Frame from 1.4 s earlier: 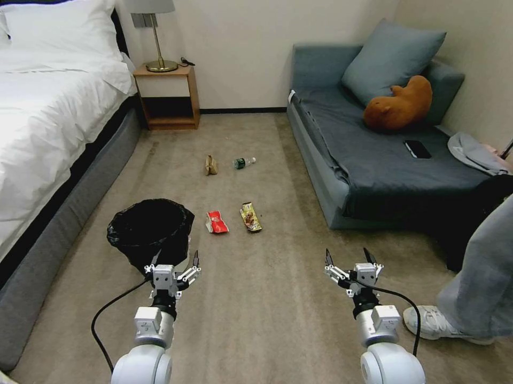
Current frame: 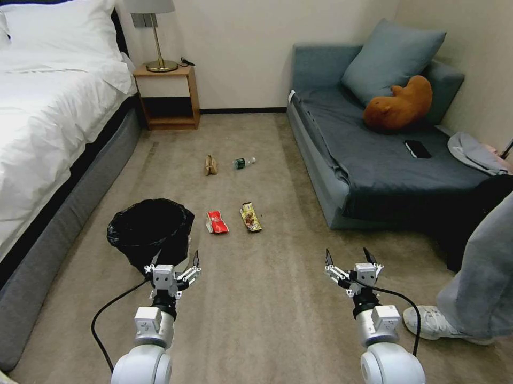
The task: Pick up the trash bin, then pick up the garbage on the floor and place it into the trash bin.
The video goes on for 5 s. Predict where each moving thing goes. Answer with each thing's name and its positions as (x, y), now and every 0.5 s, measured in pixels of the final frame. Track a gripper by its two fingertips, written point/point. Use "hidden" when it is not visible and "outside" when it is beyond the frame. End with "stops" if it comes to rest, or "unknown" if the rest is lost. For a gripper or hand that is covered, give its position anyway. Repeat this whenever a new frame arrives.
robot's left gripper: (161, 254)/(198, 255) (161, 254)/(198, 255) (129, 251)/(166, 247) (65, 245)/(107, 233) (44, 220)/(86, 208) (35, 229)/(75, 217) (31, 229)/(71, 218) (35, 222)/(74, 212) (73, 221)/(108, 217) (94, 224)/(125, 220) (105, 224)/(128, 222)
robot's right gripper: (365, 251)/(328, 252) (365, 251)/(328, 252) (340, 243)/(308, 240) (294, 243)/(263, 241) (291, 232)/(262, 232) (291, 229)/(262, 229) (291, 230)/(262, 230) (291, 230)/(262, 229) (294, 231)/(265, 229) stops

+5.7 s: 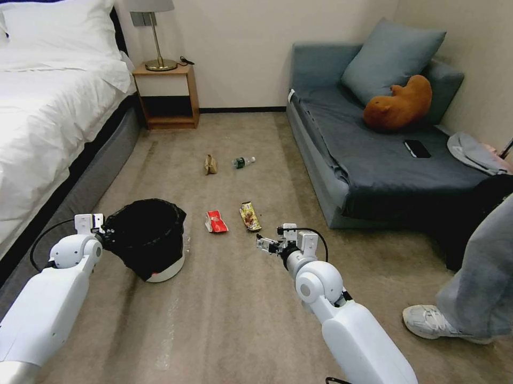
trash bin with black liner: (146, 239) (131, 235) (116, 231) (105, 226) stops
crushed red paper cup: (216, 222) (216, 222) (216, 222) (216, 222) (216, 222) (216, 223) (216, 224) (216, 226) (216, 232) (214, 238) (213, 246)
yellow snack wrapper: (250, 217) (250, 217) (250, 217) (250, 217) (250, 217) (250, 217) (250, 218) (250, 221) (250, 227) (249, 232) (250, 239)
robot's left gripper: (106, 232)/(109, 232) (101, 231)/(103, 231) (80, 213)/(82, 212) (62, 206)/(65, 206) (64, 208)/(67, 208) stops
robot's right gripper: (286, 237)/(257, 236) (287, 241)/(258, 240) (284, 237)/(256, 237) (281, 236)/(253, 236) (278, 236)/(250, 237) (272, 240)/(245, 242) (268, 241)/(241, 244) (269, 242)/(242, 245) (266, 245)/(239, 249) (264, 248)/(237, 252) (262, 250)/(235, 255)

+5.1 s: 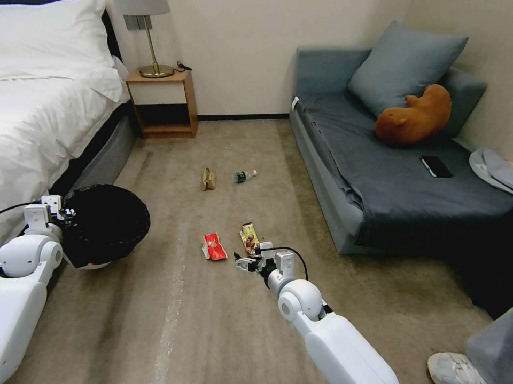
trash bin with black liner: (103, 226) (102, 225) (101, 225) (100, 226) (101, 228) (102, 230) (104, 231) (104, 231) (116, 234) (126, 237) (128, 237)
crushed red paper cup: (213, 247) (212, 257) (211, 266) (210, 278) (209, 291) (207, 304) (205, 312) stops
yellow snack wrapper: (250, 240) (250, 249) (251, 258) (252, 270) (252, 283) (252, 295) (252, 302) stops
robot's left gripper: (67, 207)/(69, 207) (65, 207)/(67, 207) (64, 206)/(66, 206) (64, 208)/(66, 207) (63, 210)/(66, 210) (66, 212)/(68, 212) (65, 215)/(68, 215) (66, 216)/(68, 216) (82, 216)/(84, 216) (90, 223)/(92, 222) (91, 222)/(93, 222)
robot's right gripper: (262, 251)/(235, 255) (260, 253)/(233, 258) (258, 255)/(231, 260) (256, 257)/(229, 263) (252, 263)/(224, 270) (248, 266)/(221, 275) (236, 273)/(210, 286) (213, 283)/(188, 303) (220, 292)/(198, 312) (214, 302)/(191, 324) (212, 309)/(190, 332)

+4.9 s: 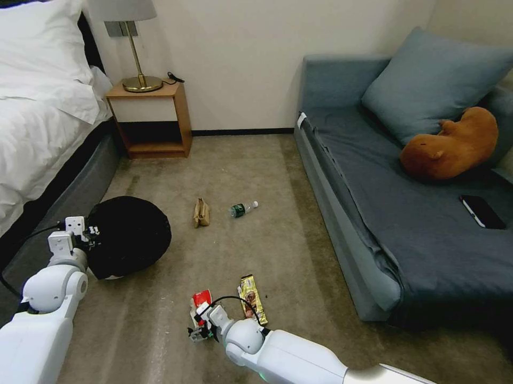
trash bin with black liner: (127, 237) (128, 236) (129, 235) (130, 235) (129, 236) (132, 233) (141, 230) (147, 228) (151, 230) (151, 231) (139, 235)
crushed red paper cup: (205, 312) (205, 312) (205, 312) (203, 311) (204, 303) (200, 260) (161, 216) (139, 199) (143, 221) (145, 240) (138, 246)
robot's left gripper: (91, 223)/(93, 222) (90, 221)/(92, 221) (93, 221)/(95, 221) (92, 221)/(94, 221) (91, 222)/(93, 222) (96, 219)/(98, 219) (101, 214)/(103, 214) (113, 213)/(115, 213) (118, 216)/(120, 216) (119, 217)/(121, 217) (103, 222)/(106, 222)
robot's right gripper: (212, 308)/(190, 331) (204, 313)/(182, 338) (204, 312)/(186, 332) (207, 317)/(200, 325) (206, 310)/(206, 310) (208, 263)/(208, 263) (187, 212)/(187, 212) (138, 210)/(138, 211) (136, 231)/(136, 231) (153, 228)/(136, 238) (206, 221)/(181, 237)

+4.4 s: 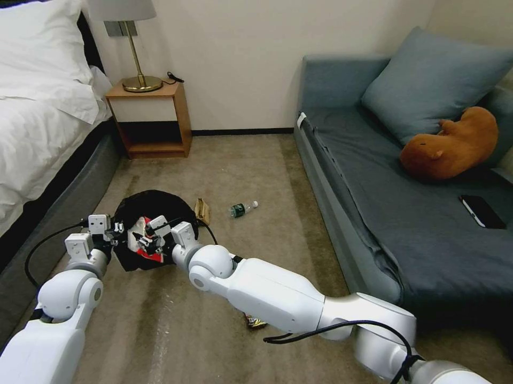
trash bin with black liner: (154, 230) (142, 234) (129, 238) (120, 239) (114, 239) (108, 239) (109, 239) (113, 239) (117, 239) (117, 238) (124, 238)
crushed red paper cup: (146, 239) (140, 245) (133, 251) (127, 253) (121, 254) (115, 255) (116, 255) (119, 256) (124, 256) (124, 255) (134, 256)
yellow snack wrapper: (252, 302) (252, 302) (252, 302) (252, 302) (252, 302) (252, 302) (252, 302) (252, 302) (248, 302) (248, 302) (252, 290)
robot's left gripper: (119, 217)/(121, 217) (107, 221)/(109, 221) (94, 220)/(96, 220) (78, 227)/(80, 227) (70, 226)/(72, 226) (69, 223)/(71, 223) (72, 223)/(74, 222) (77, 224)/(79, 224) (80, 224)/(82, 224) (80, 223)/(82, 223) (87, 224)/(89, 224)
robot's right gripper: (150, 228)/(135, 237) (192, 219)/(167, 235) (249, 249)/(225, 261) (258, 269)/(234, 282) (269, 273)/(246, 286) (264, 280)/(242, 294) (263, 290)/(241, 305) (261, 296)/(239, 311) (257, 301)/(241, 312) (252, 307)/(246, 311) (252, 290)/(252, 290)

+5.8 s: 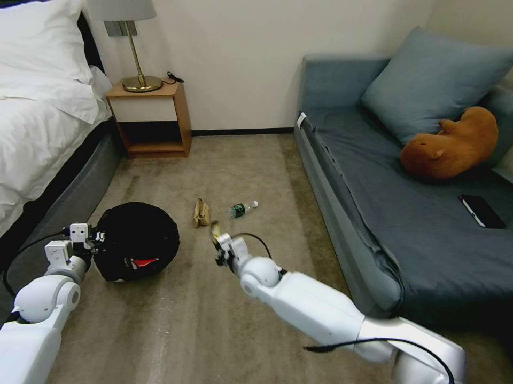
trash bin with black liner: (135, 241) (159, 238) (163, 236) (163, 236) (160, 236) (146, 234) (139, 235) (135, 236) (133, 237) stops
crushed red paper cup: (142, 260) (165, 258) (168, 256) (167, 256) (164, 256) (153, 253) (146, 255) (143, 256) stops
yellow snack wrapper: (220, 244) (169, 204) (155, 224) (156, 228) (156, 231) (145, 228) (138, 230) (135, 231) (133, 232) stops
robot's left gripper: (104, 227)/(106, 227) (126, 224)/(127, 224) (129, 223)/(131, 223) (131, 223)/(133, 223) (124, 223)/(126, 223) (110, 220)/(112, 220) (103, 223)/(105, 223) (100, 223)/(102, 223) (97, 224)/(99, 224) stops
robot's right gripper: (209, 241)/(209, 241) (166, 212)/(166, 212) (154, 230)/(154, 230) (167, 232)/(155, 240) (176, 226)/(149, 241) (205, 211)/(180, 223) (237, 215)/(213, 224) (250, 219)/(226, 228) (248, 223)/(225, 233) (247, 224)/(224, 233) (238, 222)/(215, 233)

